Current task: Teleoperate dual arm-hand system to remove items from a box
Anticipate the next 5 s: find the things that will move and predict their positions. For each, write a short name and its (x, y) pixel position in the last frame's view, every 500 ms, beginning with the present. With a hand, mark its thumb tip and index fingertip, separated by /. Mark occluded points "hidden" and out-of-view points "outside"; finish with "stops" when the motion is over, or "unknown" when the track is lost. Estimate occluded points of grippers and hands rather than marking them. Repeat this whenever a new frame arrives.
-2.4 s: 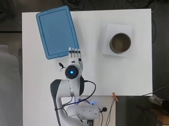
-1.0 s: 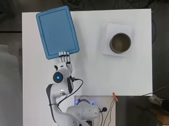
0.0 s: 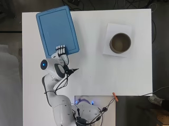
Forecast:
white five-fingered robot hand: (55, 57)/(57, 47) (57, 59)/(60, 54) (55, 60)/(58, 50) (58, 58)/(60, 47) (60, 56)/(64, 47) (60, 56)/(64, 48) (58, 59)/(61, 49) (62, 56)/(65, 49) (53, 56)/(54, 47) (55, 56)/(56, 47) (57, 55)/(61, 48)

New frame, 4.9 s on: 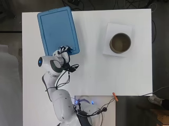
blue plastic lid: (58, 33) (58, 33) (58, 33) (58, 33) (58, 33) (56, 33) (55, 33) (55, 32) (54, 32) (54, 24) (55, 19)
white five-fingered robot hand: (58, 55)/(62, 48) (54, 57)/(56, 48) (58, 56)/(60, 47) (61, 54)/(65, 44) (61, 54)/(65, 46) (52, 56)/(53, 49) (49, 56)/(49, 48) (47, 56)/(50, 48) (43, 56)/(47, 48) (35, 56)/(35, 48) (42, 52)/(41, 47)

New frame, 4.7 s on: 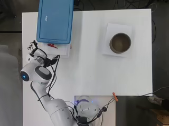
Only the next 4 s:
blue plastic lid: (55, 19) (55, 19) (55, 16) (55, 14) (55, 12) hidden hidden hidden hidden
red snack packet: (53, 44) (53, 44) hidden (53, 44) (53, 43) (50, 43) hidden (78, 48) (105, 34)
white five-fingered robot hand: (31, 55)/(28, 48) (49, 50)/(50, 45) (51, 46)/(53, 40) (51, 45)/(54, 39) (52, 43)/(57, 36) (50, 42)/(56, 34) (52, 45)/(57, 38) (77, 50)/(80, 42) (105, 35)/(109, 28)

